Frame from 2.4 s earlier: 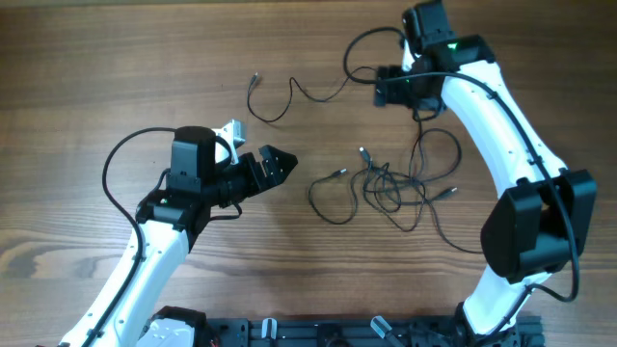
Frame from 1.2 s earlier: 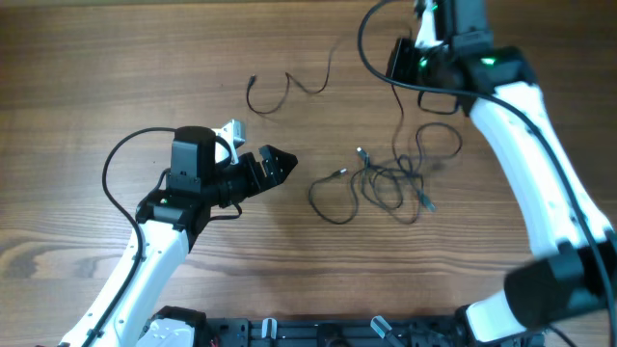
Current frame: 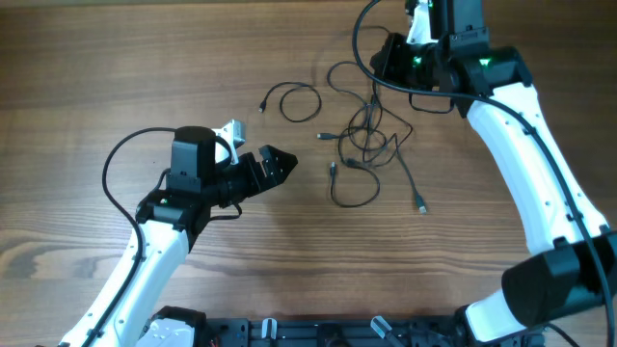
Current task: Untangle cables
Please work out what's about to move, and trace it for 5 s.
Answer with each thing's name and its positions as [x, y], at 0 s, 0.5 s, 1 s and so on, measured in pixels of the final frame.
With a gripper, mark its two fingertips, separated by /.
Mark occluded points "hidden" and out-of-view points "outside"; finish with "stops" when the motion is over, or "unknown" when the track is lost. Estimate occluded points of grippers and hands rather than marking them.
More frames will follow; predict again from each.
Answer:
long black cable with silver plug: [342, 96] [337, 69] [310, 77] [325, 69] [350, 49] [373, 45] [395, 41] [449, 81] [522, 157] [490, 158] [465, 150]
thick black cable: [372, 149] [366, 162] [341, 162] [341, 157] [347, 137] stops
robot's right gripper: [372, 61]/[373, 61] outside [309, 54]/[310, 54] outside outside outside outside [556, 4]/[556, 4] [604, 78]/[605, 78] [510, 109]/[515, 112] [497, 129]/[525, 143]

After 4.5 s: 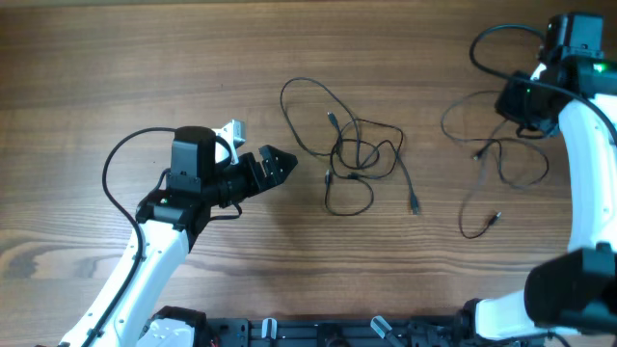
long black cable with silver plug: [492, 159] [467, 150] [455, 147] [447, 147] [440, 149] [437, 157] [437, 161] [450, 171] [462, 184] [472, 191] [477, 182]
robot's right gripper: [510, 110]/[515, 112] [501, 129]/[523, 140] [473, 137]/[515, 153] [477, 146]/[477, 147] [416, 150]/[423, 151] [388, 147]/[426, 147] [406, 151]/[444, 151] [420, 160]/[464, 168] [434, 159]/[474, 181] [446, 166]/[478, 197] [458, 166]/[467, 178]

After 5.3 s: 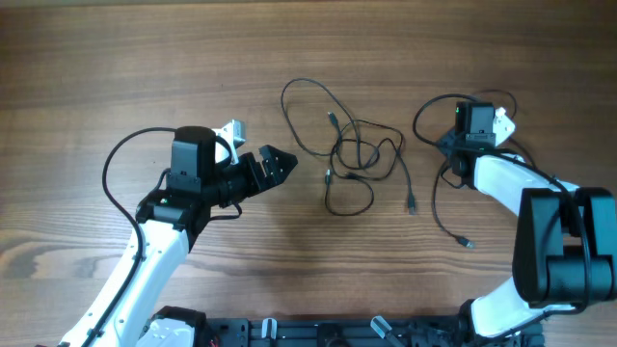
long black cable with silver plug: [478, 164] [530, 176] [573, 195] [595, 203] [592, 198] stops
robot's right gripper: [460, 146]/[460, 146] [513, 138]/[514, 139] outside outside [540, 95]/[573, 127] [482, 167]/[514, 195] [458, 192]/[494, 210] [472, 161]/[511, 173] [470, 143]/[505, 153] [422, 145]/[457, 151] [376, 155]/[410, 175]

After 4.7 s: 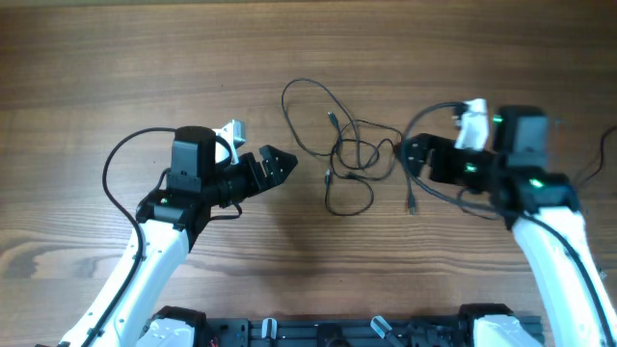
thick black cable: [347, 139] [346, 138] [346, 138] [345, 137] [331, 130] [328, 129] [328, 129] [329, 138] [332, 154] [334, 166] [339, 120]
short thin black cable: [361, 168] [361, 168] [361, 168] [361, 168] [357, 168] [357, 168] [357, 168] [350, 168] [339, 168] [330, 172] [317, 168]
robot's left gripper: [265, 175]/[296, 161] [260, 162]/[292, 149] [217, 179]/[245, 155] [185, 196]/[214, 170] [185, 196]/[214, 171] [185, 196]/[214, 171] [185, 196]/[214, 171] [185, 196]/[214, 171] [185, 196]/[214, 171] [185, 196]/[214, 171] [183, 188]/[212, 164]
robot's right gripper: [394, 149]/[429, 159] [359, 164]/[392, 185] [357, 141]/[380, 151] [354, 137]/[356, 137] [317, 113]/[318, 113] [302, 149]/[325, 124] [298, 160]/[321, 133] [298, 134]/[298, 133] [300, 77]/[301, 77] [313, 172]/[313, 172] [325, 141]/[326, 141]

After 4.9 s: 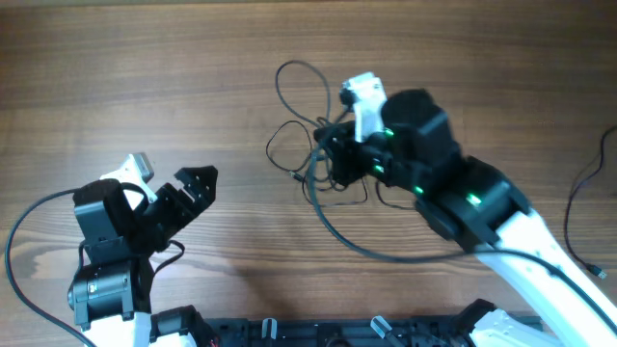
thick black cable: [320, 123] [413, 106] [478, 97] [544, 87] [583, 81] [582, 77] stops
short thin black cable: [317, 168] [316, 168] [316, 168] [316, 168] [316, 168] [316, 168] [316, 168] [316, 168] [316, 168] [319, 171] [335, 189]
robot's left gripper: [185, 195]/[214, 170] [183, 189]/[212, 165] [184, 189]/[213, 165] [184, 189]/[213, 165] [184, 189]/[213, 165] [184, 189]/[213, 165] [184, 189]/[213, 165] [184, 189]/[213, 165] [184, 189]/[213, 165] [185, 189]/[214, 165] [196, 189]/[227, 169]
robot's right gripper: [318, 134]/[318, 134] [403, 103]/[403, 103] [600, 23]/[601, 23] [579, 44]/[579, 44] [560, 41]/[604, 59] [449, 49]/[491, 60] [344, 134]/[384, 147] [299, 154]/[341, 166] [300, 155]/[339, 173] [308, 165]/[326, 174] [331, 187]/[331, 187]

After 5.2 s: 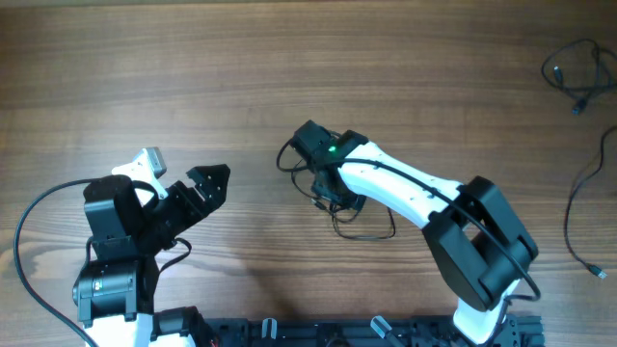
short thin black cable: [341, 197] [341, 199] [344, 202] [346, 206] [345, 202] [345, 202] [341, 196] [335, 189] [330, 181] [428, 97] [489, 75]
robot's right gripper: [337, 193]/[345, 197] [339, 196]/[375, 221] [322, 192]/[351, 224] [327, 205]/[327, 206] [333, 170]/[372, 194] [336, 179]/[376, 201] [331, 180]/[368, 202] [335, 182]/[361, 200] [335, 169]/[335, 169] [445, 76]/[446, 76] [499, 73]/[499, 73]

